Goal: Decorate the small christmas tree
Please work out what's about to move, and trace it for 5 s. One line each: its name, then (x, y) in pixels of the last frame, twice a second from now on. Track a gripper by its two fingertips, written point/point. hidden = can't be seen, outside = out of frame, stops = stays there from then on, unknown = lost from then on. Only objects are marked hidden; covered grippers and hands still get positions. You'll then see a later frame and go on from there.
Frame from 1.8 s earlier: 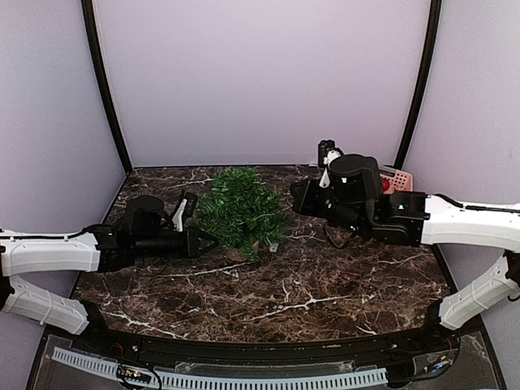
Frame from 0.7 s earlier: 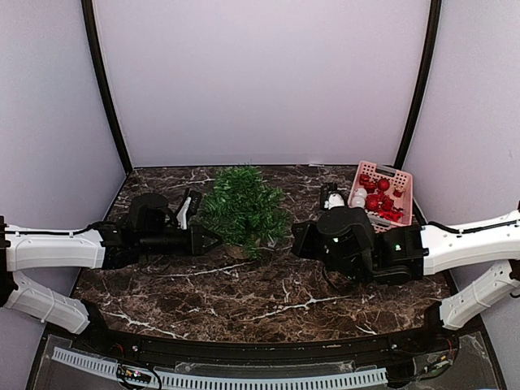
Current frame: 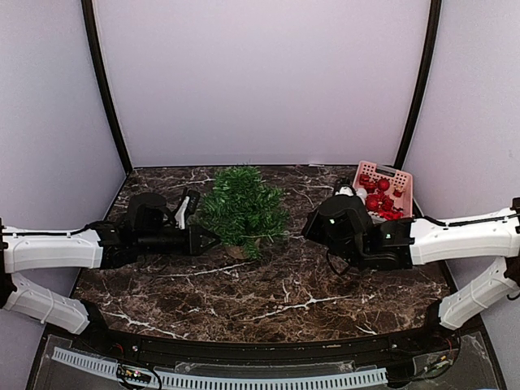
wire string lights with small battery box: (263, 232) (263, 232) (261, 232) (260, 232) (262, 232) (262, 232) (259, 233) (249, 236) (249, 238) (251, 242) (252, 245)
robot's left gripper: (218, 239)/(219, 239) (214, 236)/(215, 236) (210, 234)/(211, 234) (191, 231)/(203, 231) (202, 245)/(216, 243) (212, 243)/(221, 241) (206, 233)/(207, 233) (196, 232)/(199, 232) (173, 227)/(188, 227) (167, 231)/(181, 231) (187, 251)/(200, 250)
robot's right gripper: (311, 215)/(311, 215) (305, 221)/(305, 221) (308, 218)/(308, 218) (310, 202)/(310, 202) (307, 202)/(307, 202) (307, 201)/(307, 201) (299, 204)/(300, 204) (278, 229)/(278, 229) (283, 216)/(306, 225) (322, 213)/(345, 224) (314, 266)/(333, 270)

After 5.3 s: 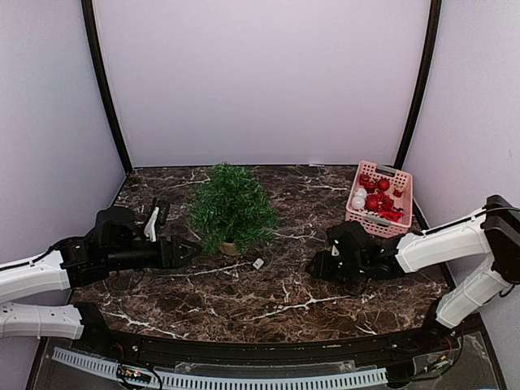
wire string lights with small battery box: (252, 245) (254, 243) (260, 239) (292, 215) (310, 195) (309, 191) (307, 186) (303, 183) (299, 181) (286, 194) (280, 200)
robot's left gripper: (187, 250)/(201, 249) (185, 249)/(199, 249) (178, 230)/(193, 232) (206, 206)/(221, 214) (236, 201)/(253, 213) (277, 184)/(297, 198) (291, 175)/(315, 191) (307, 174)/(318, 182) (313, 175)/(314, 175) (297, 171)/(298, 171) (283, 168)/(283, 169)
robot's right gripper: (307, 268)/(321, 271) (302, 265)/(308, 267) (325, 234)/(325, 234) (380, 159)/(380, 159) (391, 130)/(391, 130) (388, 119)/(388, 119) (378, 112)/(378, 112) (367, 116)/(367, 116) (356, 124)/(356, 124) (329, 166)/(346, 167) (327, 177)/(348, 184)

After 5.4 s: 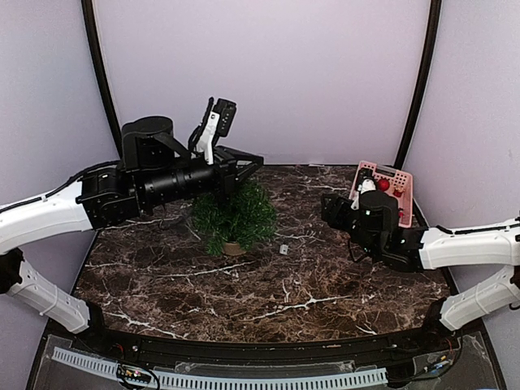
wire string lights with small battery box: (274, 205) (282, 188) (288, 173) (286, 174) (290, 170) (285, 184) (279, 205) (277, 206) (275, 206) (274, 205) (271, 203)
robot's left gripper: (261, 160)/(261, 160) (226, 147)/(227, 148) (217, 154)/(218, 154) (217, 159)/(217, 160) (215, 161)/(216, 161) (222, 177)/(226, 180) (221, 180)/(237, 201) (234, 187)/(253, 214) (259, 172)/(283, 199) (272, 161)/(296, 191) (304, 193)/(315, 212)
robot's right gripper: (324, 195)/(343, 201) (351, 191)/(360, 195) (392, 129)/(392, 129) (369, 128)/(369, 128) (364, 109)/(364, 109) (342, 134)/(342, 134) (323, 156)/(323, 156) (320, 155)/(320, 155) (310, 161)/(310, 161) (307, 162)/(307, 162) (303, 153)/(303, 153)

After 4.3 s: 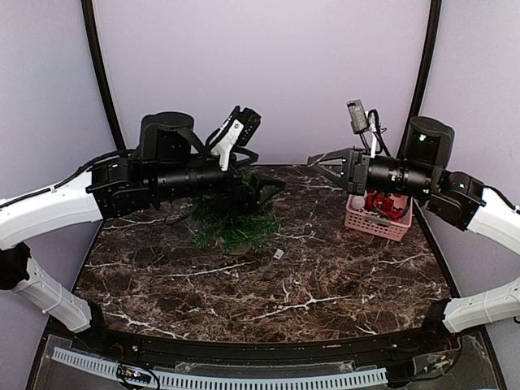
wire string lights with small battery box: (275, 206) (271, 203) (270, 202) (269, 199) (265, 195) (245, 193) (238, 193) (234, 192) (232, 191) (222, 189) (213, 192)
robot's left gripper: (258, 158)/(285, 186) (299, 186)/(315, 212) (307, 197)/(314, 208) (311, 205)/(314, 209) (300, 197)/(300, 197) (258, 184)/(258, 184) (247, 182)/(247, 183) (241, 177)/(242, 177) (238, 175)/(238, 176) (211, 166)/(212, 166) (188, 173)/(189, 173)
robot's right gripper: (309, 162)/(309, 162) (304, 156)/(304, 156) (300, 152)/(300, 152) (299, 151)/(299, 151) (303, 164)/(317, 160) (316, 201)/(335, 199) (292, 247)/(306, 246) (268, 254)/(279, 251) (267, 248)/(267, 248) (285, 243)/(285, 243) (293, 246)/(293, 246)

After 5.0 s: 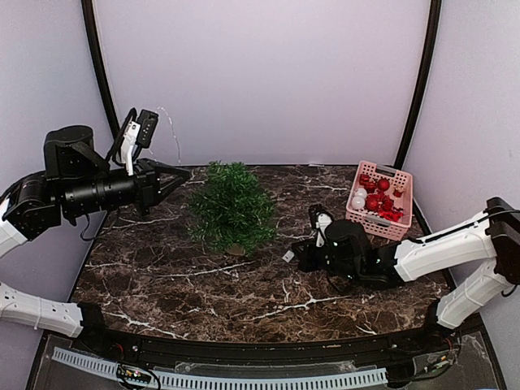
wire string lights with small battery box: (212, 193) (216, 196) (232, 221) (233, 240) (226, 241) (236, 244) (252, 249) (259, 254) (263, 257) (263, 261) (267, 271)
robot's left gripper: (187, 173)/(188, 174) (193, 181)/(194, 182) (219, 223)/(219, 224) (201, 251)/(202, 252) (164, 245)/(186, 256) (211, 230)/(228, 244) (250, 229)/(264, 240) (259, 240)/(272, 250) (265, 241)/(279, 252) (274, 241)/(278, 245) (269, 245)/(269, 245)
robot's right gripper: (294, 246)/(294, 246) (292, 245)/(292, 245) (287, 262)/(287, 262) (294, 263)/(294, 263) (286, 271)/(286, 271) (286, 260)/(286, 260) (287, 253)/(287, 253) (291, 256)/(291, 256) (290, 255)/(290, 255) (290, 256)/(290, 256) (295, 259)/(295, 259)

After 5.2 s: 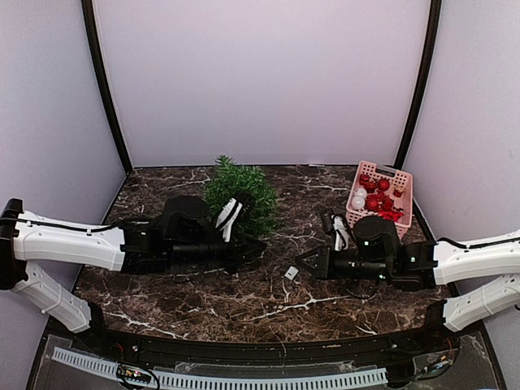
wire string lights with small battery box: (269, 276) (259, 279) (247, 282) (243, 284) (244, 285) stops
robot's left gripper: (265, 246)/(265, 247) (250, 260)/(250, 260) (208, 272)/(208, 273) (190, 277)/(191, 277) (210, 294)/(211, 294) (222, 297)/(222, 298) (204, 253)/(221, 267) (233, 239)/(248, 249) (244, 241)/(261, 251) (250, 246)/(257, 251) (250, 246)/(254, 248)
robot's right gripper: (297, 259)/(297, 259) (300, 254)/(300, 254) (297, 259)/(297, 259) (297, 257)/(297, 257) (277, 250)/(277, 250) (271, 239)/(271, 239) (271, 234)/(271, 234) (264, 235)/(264, 235) (254, 235)/(254, 235) stops

